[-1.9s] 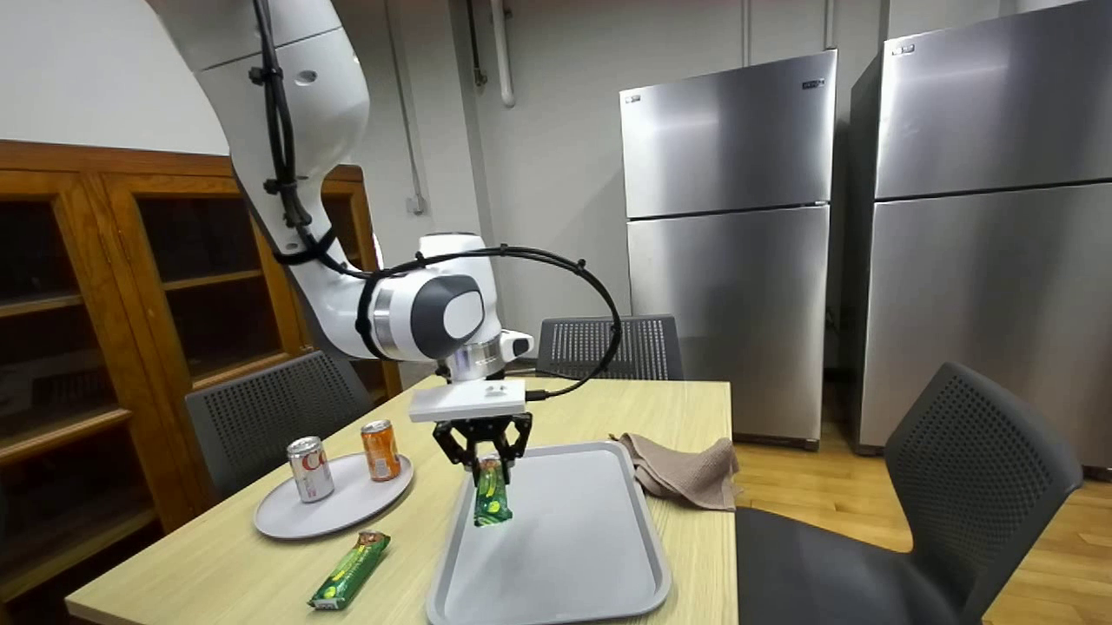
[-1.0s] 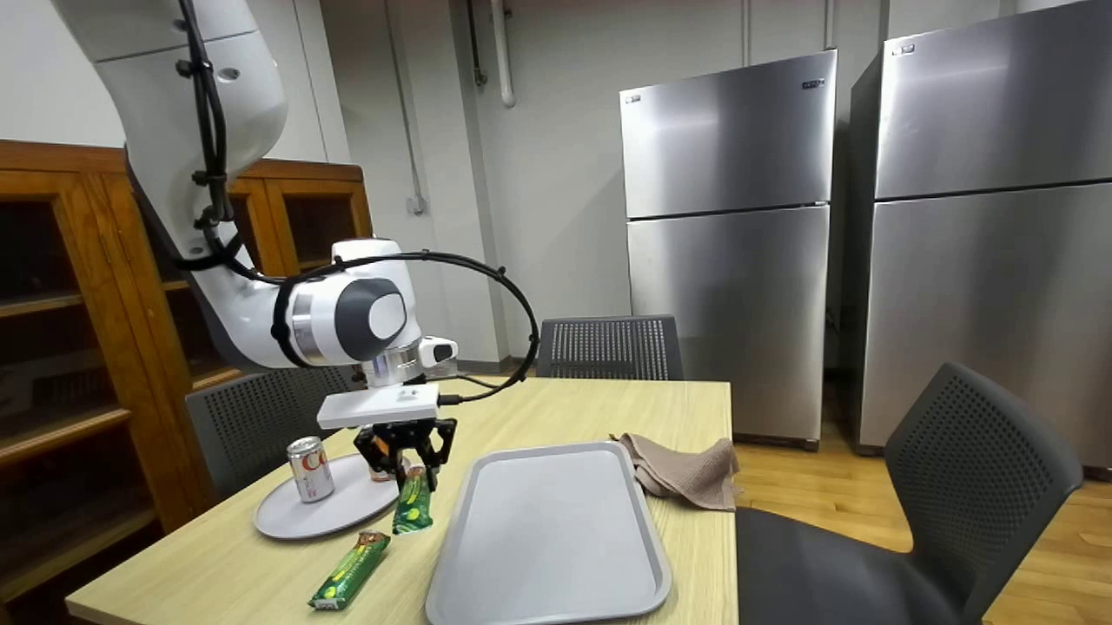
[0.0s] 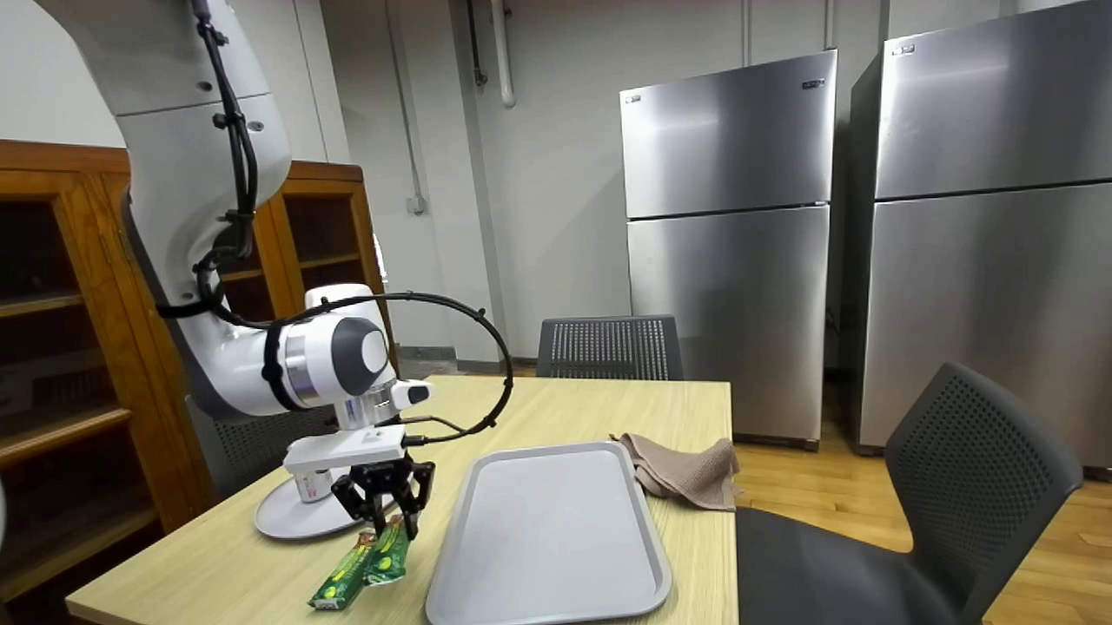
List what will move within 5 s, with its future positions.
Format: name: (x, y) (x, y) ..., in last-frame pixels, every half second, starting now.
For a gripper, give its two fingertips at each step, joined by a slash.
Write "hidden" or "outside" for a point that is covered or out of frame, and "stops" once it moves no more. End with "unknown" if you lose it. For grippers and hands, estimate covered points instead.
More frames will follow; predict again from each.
green snack bar: (389, 550) (391, 568) (393, 572) stops
gripper: (412, 533)/(386, 538) (414, 548)/(385, 553) (428, 525)/(370, 536) (417, 499)/(358, 511) (402, 478)/(344, 492) (395, 455)/(339, 469) (390, 447)/(338, 460) (389, 443)/(339, 456) (396, 440)/(349, 453) (398, 436)/(354, 448) (396, 438)/(366, 447)

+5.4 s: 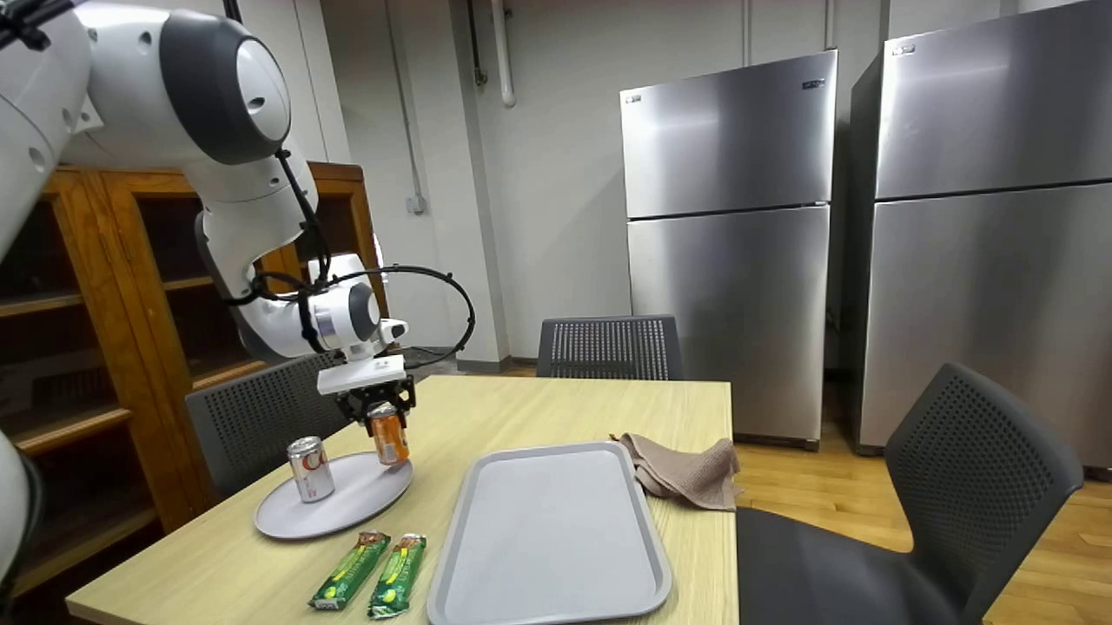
orange soda can: (389, 436) (412, 423) (440, 411) (471, 419) (504, 432) (535, 453) (561, 477) (579, 497) (586, 517) stops
gripper: (404, 425)/(374, 433) (427, 408)/(397, 415) (455, 405)/(424, 411) (486, 408)/(454, 413) (522, 423)/(488, 428) (555, 445)/(519, 448) (581, 469)/(544, 472) (600, 489)/(560, 491) (608, 497)/(564, 500) (618, 472)/(558, 477) (607, 430)/(549, 437)

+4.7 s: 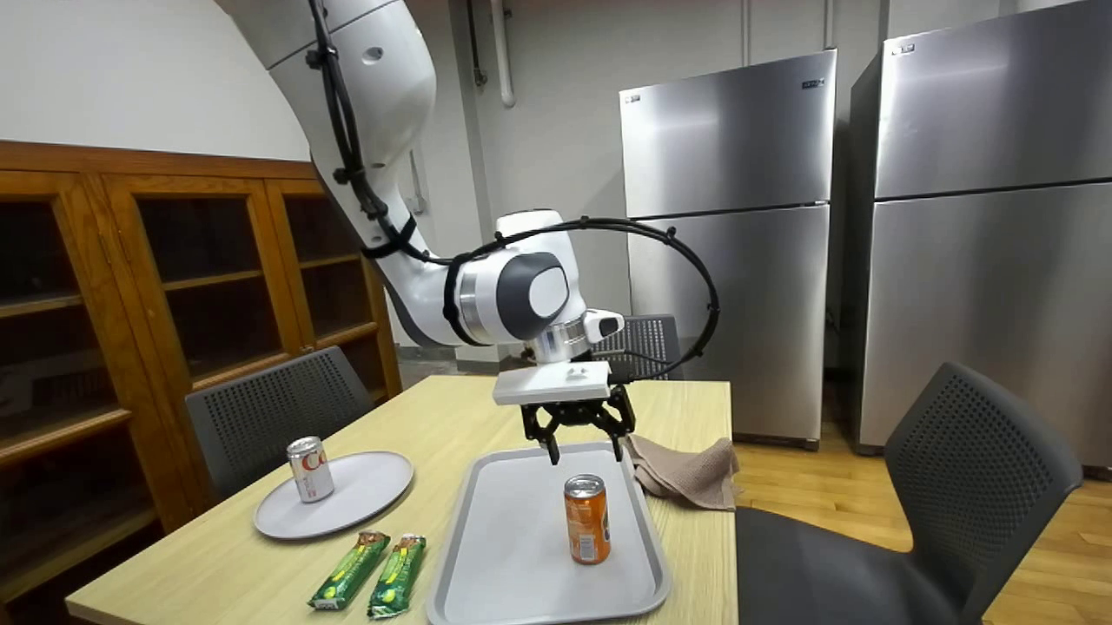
gripper: (618, 458)/(559, 463) (594, 420)/(538, 428) (543, 402)/(489, 413) (493, 399)/(439, 411) (445, 399)/(391, 413) (401, 403)/(345, 419) (361, 410)/(304, 429) (324, 427)/(264, 446) (309, 441)/(250, 461) (315, 447)/(259, 467) (335, 443)/(284, 462)

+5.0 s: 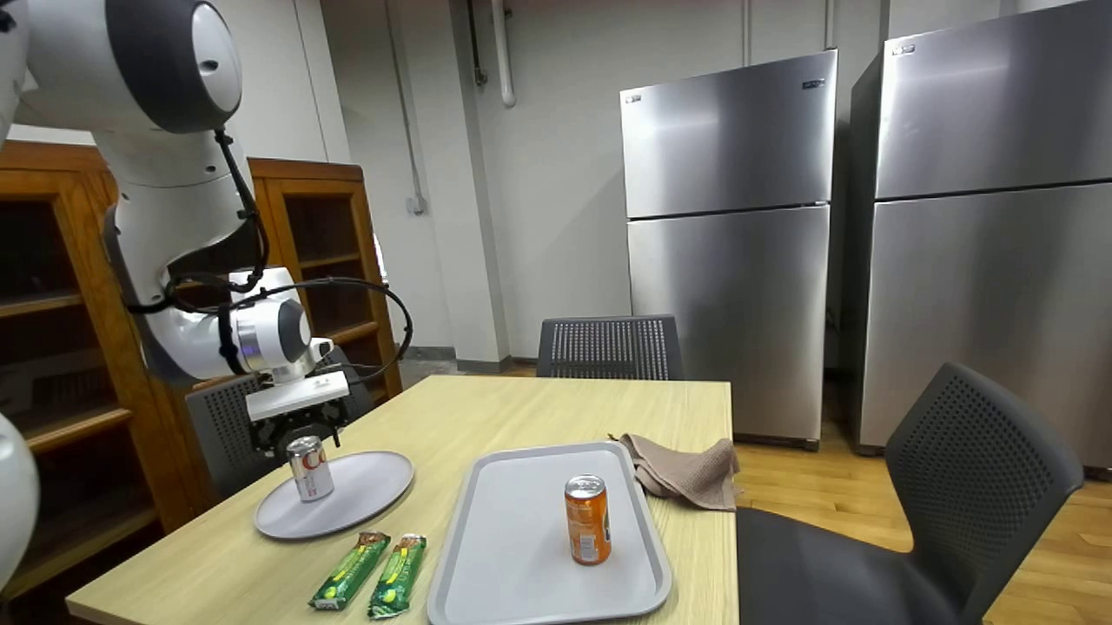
silver Diet Coke can: (311, 469) (311, 469) (324, 451) (337, 433) (354, 415) (390, 404) (427, 396) (463, 401) (490, 418) (503, 437) (505, 454)
gripper: (335, 443)/(284, 462) (334, 444)/(284, 463) (327, 448)/(293, 460) (341, 422)/(309, 434) (366, 397)/(334, 408) (400, 384)/(368, 394) (443, 379)/(411, 388) (479, 384)/(446, 392) (505, 401)/(471, 409) (524, 421)/(489, 427) (525, 438)/(490, 444)

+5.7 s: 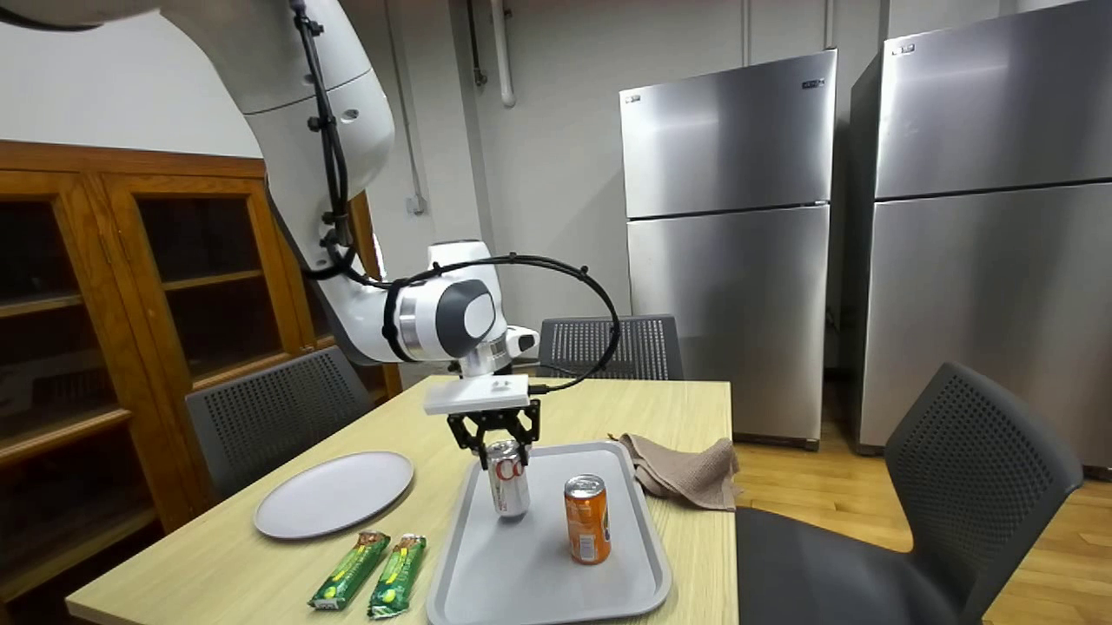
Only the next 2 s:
gripper: (524, 461)/(488, 467) (534, 449)/(482, 457) (537, 418)/(485, 428) (532, 385)/(480, 396) (531, 385)/(478, 395)

